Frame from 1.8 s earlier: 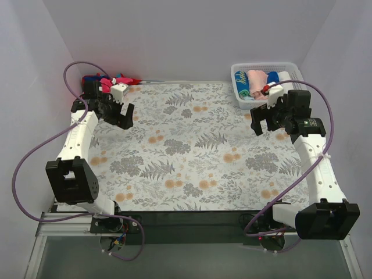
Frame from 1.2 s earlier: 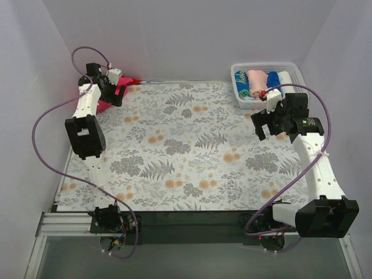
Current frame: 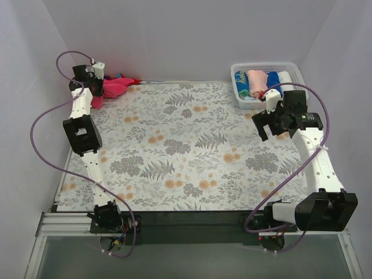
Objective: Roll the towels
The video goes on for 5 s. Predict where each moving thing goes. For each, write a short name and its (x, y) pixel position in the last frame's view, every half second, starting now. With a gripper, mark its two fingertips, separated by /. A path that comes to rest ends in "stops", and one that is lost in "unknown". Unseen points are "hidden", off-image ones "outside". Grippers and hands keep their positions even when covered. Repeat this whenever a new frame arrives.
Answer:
hot pink towel: (109, 90) (148, 106) (164, 126) (170, 139) (169, 141) (170, 145) (180, 150) (190, 154) (193, 155) stops
robot's left gripper: (102, 90)/(104, 91) (132, 75)/(134, 77) (181, 133)/(185, 146) (144, 110)/(153, 114) (147, 118)/(149, 118) (137, 135)/(138, 135) (130, 143)/(131, 143) (125, 144)/(132, 147) (143, 137)/(146, 141) (142, 143)/(145, 148) (143, 157)/(145, 163)
robot's right gripper: (261, 134)/(281, 123) (256, 125)/(276, 114) (248, 129)/(266, 119) (209, 142)/(218, 130) (173, 138)/(181, 125) (176, 140)/(176, 139) (218, 133)/(218, 132) (240, 160)/(246, 152) (238, 150)/(243, 145) (241, 154)/(247, 147) (244, 155)/(250, 150)

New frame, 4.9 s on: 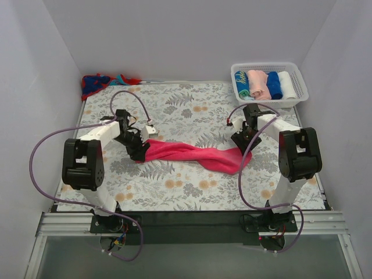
hot pink towel: (193, 155) (194, 154) (194, 152) (194, 151) (194, 150) (196, 148) (199, 144) (201, 147) (199, 149) stops
robot's left gripper: (143, 154)/(145, 161) (141, 160)/(141, 161) (148, 118)/(149, 120) (135, 113)/(139, 117) (145, 139)/(144, 146) (145, 147)/(143, 154) (144, 125)/(144, 127) (132, 122)/(133, 123) (133, 122)/(134, 124) (123, 112)/(134, 118) (139, 122)/(144, 126)
robot's right gripper: (244, 155)/(250, 150) (247, 153)/(248, 153) (249, 147)/(250, 146) (248, 149)/(249, 149) (248, 145)/(249, 145) (248, 140)/(249, 140) (254, 123)/(255, 123) (272, 112)/(273, 112) (273, 116)/(274, 116) (252, 124)/(269, 113) (253, 157)/(257, 153)

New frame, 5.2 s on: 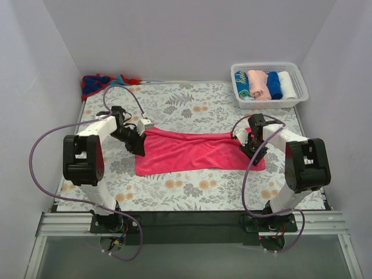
hot pink towel: (197, 151) (197, 158) (198, 165) (198, 165) (198, 165) (197, 162) (196, 153) (195, 144) stops
robot's left gripper: (144, 154)/(145, 155) (135, 182)/(135, 183) (132, 139)/(134, 142) (135, 130)/(141, 134) (136, 130)/(141, 134) (140, 132)/(141, 133) (134, 118)/(135, 119) (128, 111)/(133, 115) (137, 137)/(140, 141) (141, 146)/(144, 151) (140, 151)/(141, 153)
robot's right gripper: (255, 165)/(257, 163) (258, 173)/(259, 170) (248, 158)/(251, 154) (253, 138)/(260, 133) (253, 141)/(258, 139) (254, 141)/(255, 140) (257, 127)/(258, 126) (253, 124)/(264, 119) (255, 147)/(261, 143) (255, 164)/(259, 161) (255, 164)/(259, 161)

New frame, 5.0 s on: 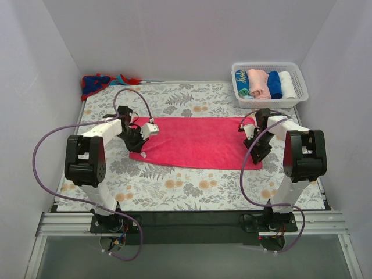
hot pink towel: (195, 142) (195, 145) (194, 147) (194, 147) (194, 147) (197, 150) (195, 153) (193, 156) stops
robot's left gripper: (140, 151)/(140, 152) (137, 153)/(138, 156) (139, 158)/(140, 159) (130, 173)/(130, 179) (133, 170)/(134, 173) (133, 175)/(134, 176) (128, 175)/(129, 176) (123, 176)/(123, 177) (121, 153)/(122, 158) (124, 120)/(128, 124) (125, 118)/(130, 122)
robot's right gripper: (255, 164)/(259, 161) (255, 164)/(259, 161) (255, 164)/(259, 161) (259, 165)/(262, 162) (260, 166)/(261, 164) (263, 168)/(264, 167) (268, 172)/(270, 171) (264, 182)/(266, 179) (248, 165)/(253, 157) (256, 129)/(260, 127) (249, 131)/(254, 129)

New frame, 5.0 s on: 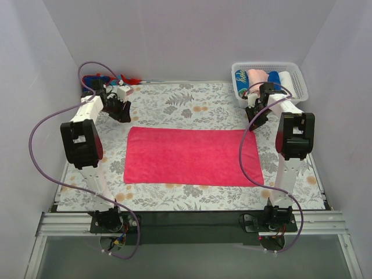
hot pink towel: (193, 157) (193, 157) (193, 157) (191, 148) (191, 148) (192, 154) (192, 156) (192, 157) stops
robot's left gripper: (125, 117)/(131, 121) (130, 125)/(134, 127) (133, 126)/(135, 128) (132, 116)/(133, 117) (129, 121)/(130, 121) (127, 141)/(127, 142) (125, 152)/(126, 153) (124, 150)/(125, 151) (125, 160)/(125, 161) (125, 160)/(125, 161) (121, 156)/(121, 158)
robot's right gripper: (250, 130)/(252, 129) (250, 130)/(251, 130) (250, 130)/(251, 130) (251, 123)/(252, 122) (254, 125)/(255, 124) (258, 142)/(259, 141) (259, 159)/(259, 158) (259, 157)/(260, 157) (260, 166)/(260, 165) (259, 167)/(260, 166) (261, 164)/(261, 164)

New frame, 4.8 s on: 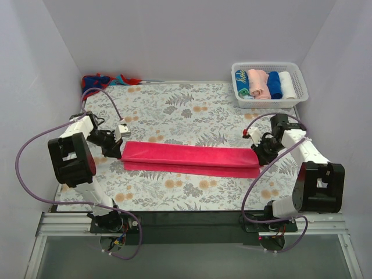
hot pink towel: (191, 160) (191, 160) (191, 160) (194, 159) (195, 156) (197, 156) (198, 156) (193, 156) (187, 157) stops
robot's left gripper: (121, 156)/(121, 158) (120, 154)/(122, 160) (126, 152)/(127, 155) (128, 163)/(130, 166) (130, 152)/(133, 156) (129, 149)/(133, 153) (129, 148)/(133, 152) (126, 142)/(137, 151) (125, 144)/(137, 151) (125, 144)/(137, 151) (126, 139)/(138, 147)
robot's right gripper: (260, 165)/(261, 164) (258, 171)/(263, 165) (249, 164)/(251, 161) (251, 170)/(256, 165) (258, 157)/(266, 152) (257, 159)/(262, 157) (267, 160)/(268, 160) (241, 148)/(242, 147) (213, 158)/(214, 157) (207, 162)/(211, 158) (212, 153)/(214, 151)

